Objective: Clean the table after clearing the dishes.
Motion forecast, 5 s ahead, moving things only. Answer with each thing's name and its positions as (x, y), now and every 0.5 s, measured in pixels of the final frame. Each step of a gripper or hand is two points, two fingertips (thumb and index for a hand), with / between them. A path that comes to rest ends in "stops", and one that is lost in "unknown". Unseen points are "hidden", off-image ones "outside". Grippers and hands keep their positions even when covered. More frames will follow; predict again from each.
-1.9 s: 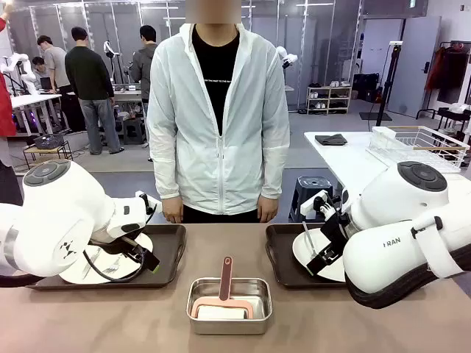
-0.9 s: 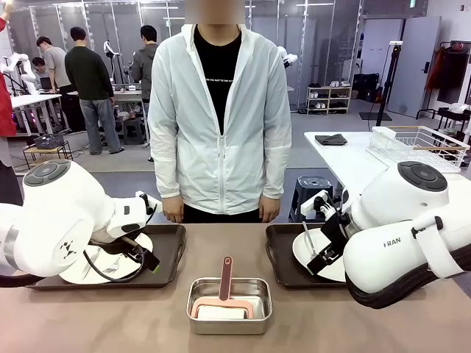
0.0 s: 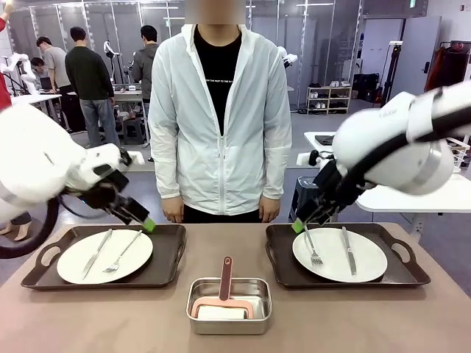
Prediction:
dark brown tray: (107, 257) (107, 257) (107, 257) (107, 257) (107, 257) (107, 257) (107, 257) (107, 257) (123, 247) (253, 195) (315, 164)
white plate: (105, 256) (105, 256) (105, 256) (105, 256) (105, 256) (105, 256) (105, 256) (105, 256) (120, 246) (252, 194) (313, 164)
silver knife: (97, 253) (97, 253) (97, 253) (97, 253) (97, 253) (97, 253) (97, 253) (97, 253) (111, 243) (241, 195) (309, 165)
silver fork: (122, 253) (122, 253) (122, 253) (122, 253) (122, 253) (122, 253) (122, 253) (122, 253) (137, 243) (260, 190) (313, 160)
hand on the left: (182, 218)/(179, 223) (182, 218)/(180, 223) (183, 218)/(181, 223) (186, 217)/(183, 222) (192, 217)/(189, 222) (184, 216)/(182, 223) (144, 217)/(140, 224) (93, 230)/(83, 233) (82, 226)/(70, 228) (200, 196)/(193, 201) (295, 175)/(289, 182)
hand on the right: (261, 216)/(263, 222) (261, 216)/(263, 222) (261, 217)/(264, 223) (262, 217)/(266, 223) (269, 218)/(272, 223) (271, 219)/(275, 224) (245, 222)/(250, 227) (199, 230)/(205, 235) (191, 224)/(198, 228) (268, 172)/(277, 174) (289, 147)/(293, 147)
robot's left gripper: (150, 226)/(131, 220) (118, 189)/(113, 200) (64, 175)/(67, 195) (5, 177)/(6, 201) outside outside outside outside outside outside outside
robot's right gripper: (318, 223)/(297, 227) (329, 216)/(314, 201) (378, 204)/(373, 179) (448, 204)/(446, 177) outside stops

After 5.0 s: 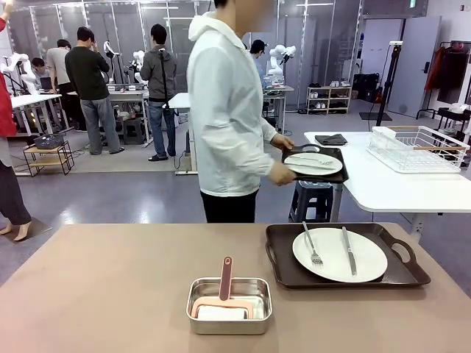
dark brown tray: (315, 164) (330, 160) (350, 159) (355, 157) stops
white plate: (313, 164) (326, 160) (346, 158) (354, 157) stops
silver knife: (309, 165) (325, 162) (345, 160) (352, 158) (352, 158) (352, 158) (353, 150) (354, 116) (353, 117) (349, 114) (373, 111)
silver fork: (313, 160) (326, 157) (346, 156) (355, 155) stops
dark gray cloth: (331, 140) (331, 140) (331, 140) (331, 140) hidden hidden hidden (351, 113) (352, 117) (347, 114) hidden
hand on the left: (295, 175)/(289, 182) (329, 170)/(323, 177) (351, 167)/(346, 175) (353, 163)/(348, 171) (352, 156)/(349, 160) (352, 154)/(347, 157) (353, 152)/(348, 155) (357, 126)/(355, 132) (349, 123)/(348, 129) (342, 119)/(341, 125) (370, 114)/(371, 119)
hand on the right: (289, 147)/(293, 147) outside outside outside outside outside outside (344, 108)/(352, 110) outside outside outside
robot's left gripper: outside (55, 174)/(52, 185) (125, 206)/(125, 207) (144, 220)/(144, 218) (144, 220)/(144, 218) (174, 230)/(175, 228) (203, 238)/(204, 238) (211, 252)/(213, 254) (219, 259)/(223, 263) (226, 266)/(229, 270) (224, 269)/(228, 274)

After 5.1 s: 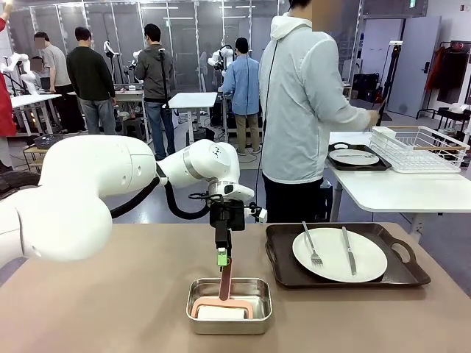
pink lint roller: (223, 296) (223, 296) (223, 295) (224, 275) (225, 251) (185, 214) (143, 252) (146, 250) (149, 249) (152, 250) (149, 254)
silver knife: (380, 110) (384, 133) stops
silver fork: (355, 155) (355, 155) (355, 155) (355, 145) (356, 133) (353, 130) (351, 125) (365, 115) (380, 104) (379, 123) (379, 131)
hand on the left: (377, 113)/(378, 118) (386, 126)/(388, 131) (358, 151)/(353, 155) (356, 145)/(352, 150) (360, 132)/(358, 138) (346, 132)/(343, 138) (346, 124)/(344, 130) (362, 115)/(362, 120) (379, 105)/(381, 110) (378, 122)/(381, 124) (368, 138)/(367, 143)
robot's left gripper: (224, 270)/(227, 275) (227, 273)/(229, 276) (229, 275)/(230, 276) (231, 270)/(231, 271) (229, 226)/(227, 227) (188, 189)/(181, 190) (140, 224)/(132, 225) (143, 226)/(134, 227) (141, 224)/(134, 227) (136, 228)/(130, 233) (124, 239)/(120, 244)

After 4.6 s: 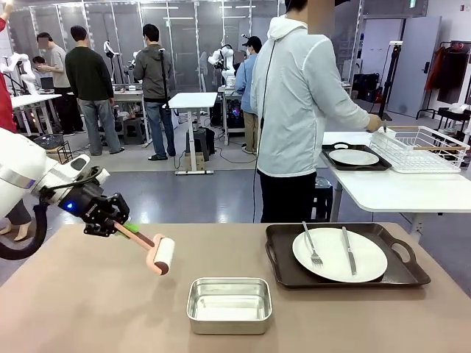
pink lint roller: (152, 250) (148, 255) (143, 259) (135, 261) (128, 262) (114, 263) (72, 263) (52, 262) (30, 258) (20, 230) (21, 219)
white plate: (354, 157) (353, 156) (353, 154) (358, 148) (362, 142) (373, 134) (414, 115) (431, 113) (429, 132) (431, 135) (433, 135)
dark gray cloth: hidden hidden (343, 130) (350, 131) (356, 132) (360, 131) (358, 126) (338, 135) hidden hidden hidden
hand on the left: (378, 125)/(381, 127) (365, 141)/(364, 147) (356, 153)/(351, 162) (358, 144)/(354, 153) (361, 136)/(356, 145) (370, 128)/(365, 137) (404, 121)/(398, 129) (434, 105)/(436, 113) (438, 121)/(439, 129) (440, 131)/(437, 139) (409, 150)/(404, 159)
robot's left gripper: (135, 231)/(130, 236) (124, 239)/(120, 244) (126, 240)/(123, 244) (129, 246)/(125, 250) (121, 249)/(118, 253) (88, 249)/(84, 253) (54, 246)/(47, 250) (41, 242)/(33, 244) (25, 243)/(16, 243) (15, 201)/(6, 200) (16, 198)/(6, 198)

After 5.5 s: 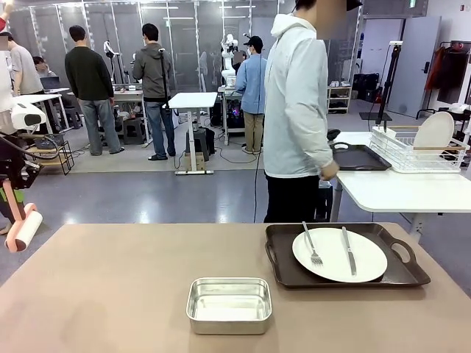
pink lint roller: (21, 221) (21, 221) (65, 206) (130, 208) (180, 220) (189, 227) (214, 259) (226, 275) (225, 282) (223, 284) (222, 285)
hand on the left: (336, 173)/(329, 179) (319, 179)/(310, 185) (319, 176)/(311, 182) (317, 175)/(310, 180) (308, 177)/(301, 182) (289, 182)/(282, 188) outside (187, 201)/(183, 207) (198, 206)/(194, 211) (203, 214)/(200, 219) (194, 218)/(191, 224)
hand on the right: outside (324, 135)/(330, 135) outside outside outside (299, 170)/(299, 176) (282, 185)/(282, 191) (273, 194)/(273, 200) (273, 208)/(275, 214) (284, 218)/(287, 223) (274, 220)/(277, 225)
robot's left gripper: (17, 199)/(7, 199) (17, 199)/(7, 198) (45, 186)/(37, 184) (139, 182)/(134, 177) (187, 201)/(185, 195) (189, 204)/(187, 199) (215, 237)/(215, 230) (226, 250)/(226, 245) (228, 259)/(229, 254) (224, 262)/(225, 257) (225, 263)/(225, 258)

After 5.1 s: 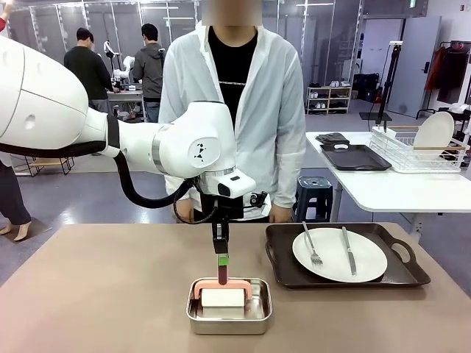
hand on the left: (192, 219)/(188, 224) (176, 221)/(173, 226) (175, 221)/(171, 227) (179, 221)/(176, 227) (183, 221)/(179, 227) stops
hand on the right: (271, 220)/(274, 225) (257, 220)/(260, 225) (257, 219)/(261, 224) (261, 219)/(264, 225) stops
robot's left gripper: (225, 263)/(225, 258) (228, 261)/(229, 244) (227, 258)/(228, 237) (227, 258)/(229, 237) (227, 259)/(229, 238) (227, 259)/(229, 238) (207, 221)/(199, 207) (152, 171)/(138, 181) (44, 164)/(48, 190) outside outside

